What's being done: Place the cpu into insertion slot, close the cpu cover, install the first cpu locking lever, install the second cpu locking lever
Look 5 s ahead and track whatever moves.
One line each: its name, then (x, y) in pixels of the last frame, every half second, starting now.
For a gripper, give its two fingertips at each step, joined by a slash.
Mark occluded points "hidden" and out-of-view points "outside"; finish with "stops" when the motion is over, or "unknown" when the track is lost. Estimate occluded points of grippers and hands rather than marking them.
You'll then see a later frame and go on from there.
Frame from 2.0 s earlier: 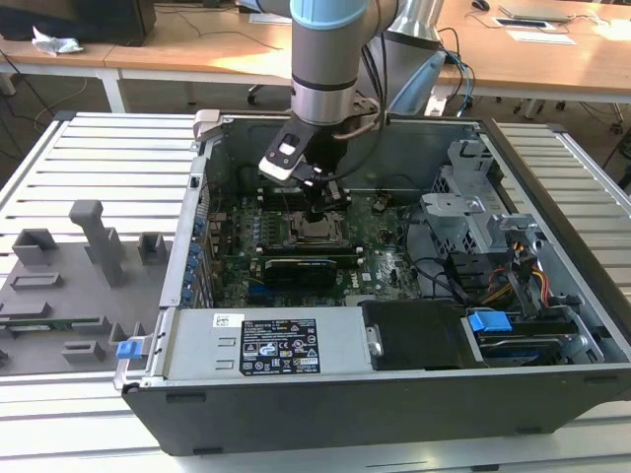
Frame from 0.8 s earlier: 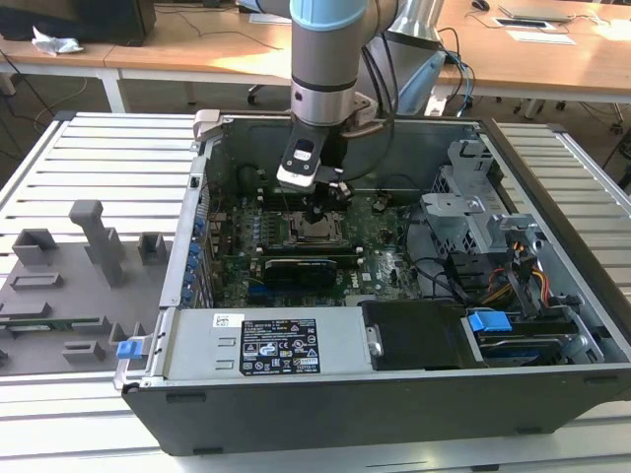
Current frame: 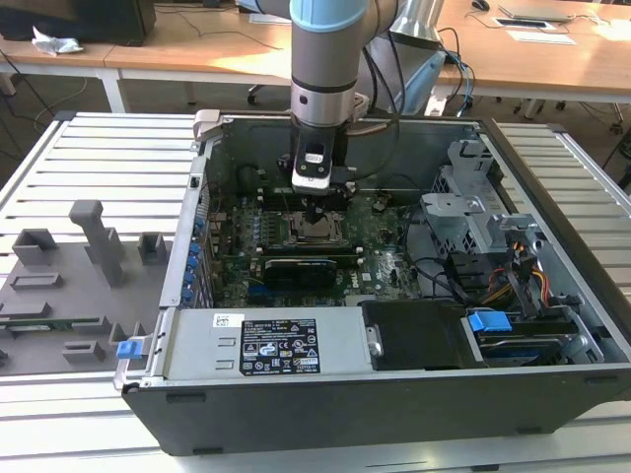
gripper: (315, 222)/(315, 222) (315, 222)/(315, 222) (315, 222)/(315, 222) (315, 222)/(315, 222) (315, 222)/(315, 222) (315, 222)/(315, 222) (315, 223)/(315, 223) (315, 224)/(315, 224) (314, 227)/(314, 227) (307, 228)/(307, 228) (300, 230)/(300, 230)

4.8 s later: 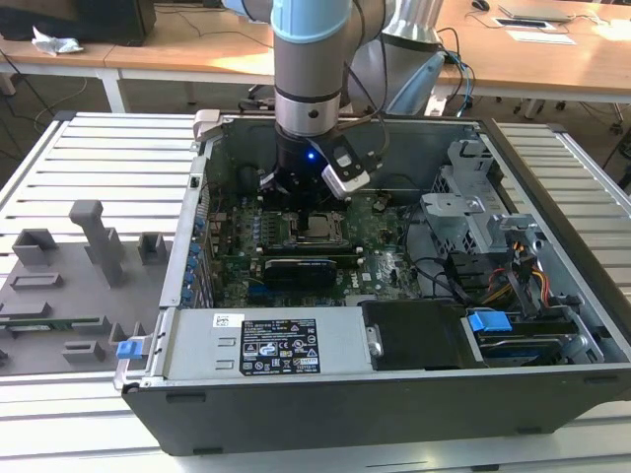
first metal CPU locking lever: (336, 231) (323, 234) (315, 236) stops
gripper: (303, 229)/(302, 229) (298, 232)/(297, 232) (297, 233)/(297, 233) (298, 233)/(297, 233) (298, 231)/(298, 231) (311, 231)/(310, 231) (316, 229)/(316, 229) (317, 222)/(317, 222) (318, 216)/(317, 216) stops

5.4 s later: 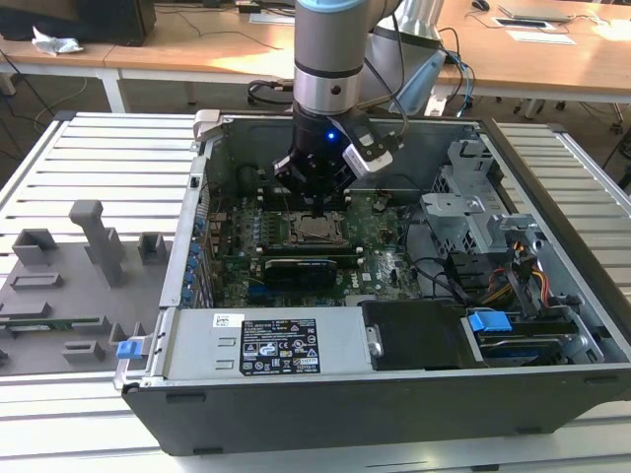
gripper: (318, 216)/(317, 216) (318, 216)/(317, 216) (318, 214)/(317, 214) (318, 212)/(318, 212) (315, 212)/(314, 212) (305, 212)/(305, 212) (291, 212)/(290, 212) (279, 212)/(278, 212) (272, 212)/(271, 212) (269, 205)/(269, 205) (269, 194)/(269, 194)

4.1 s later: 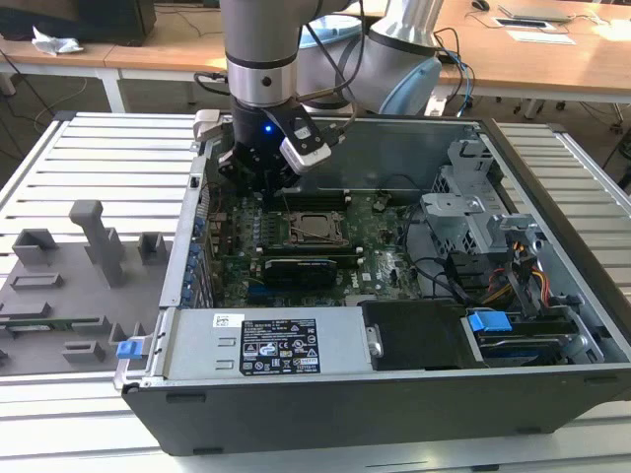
second metal CPU locking lever: (286, 202) (286, 202) (286, 202) (287, 201) (287, 201) (288, 201) (291, 201) (298, 202) (311, 203) stops
gripper: (270, 210)/(270, 211) (269, 203)/(269, 203) (269, 192)/(269, 192) (270, 189)/(270, 189) (278, 189)/(277, 189) (281, 190)/(280, 190) (287, 190)/(287, 190) (292, 190)/(291, 190) (299, 190)/(298, 190) (305, 190)/(305, 190) (307, 190)/(306, 190)

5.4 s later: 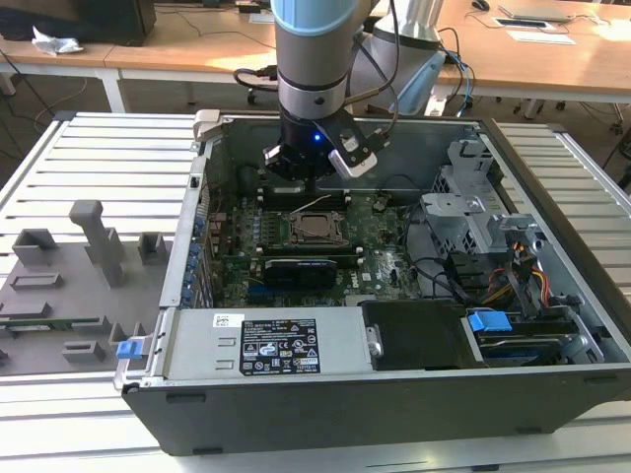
gripper: (309, 192)/(308, 192) (312, 194)/(312, 194) (315, 196)/(315, 197) (316, 197)/(316, 197) (318, 197)/(318, 198) (318, 198)/(318, 198) (319, 199)/(318, 200) stops

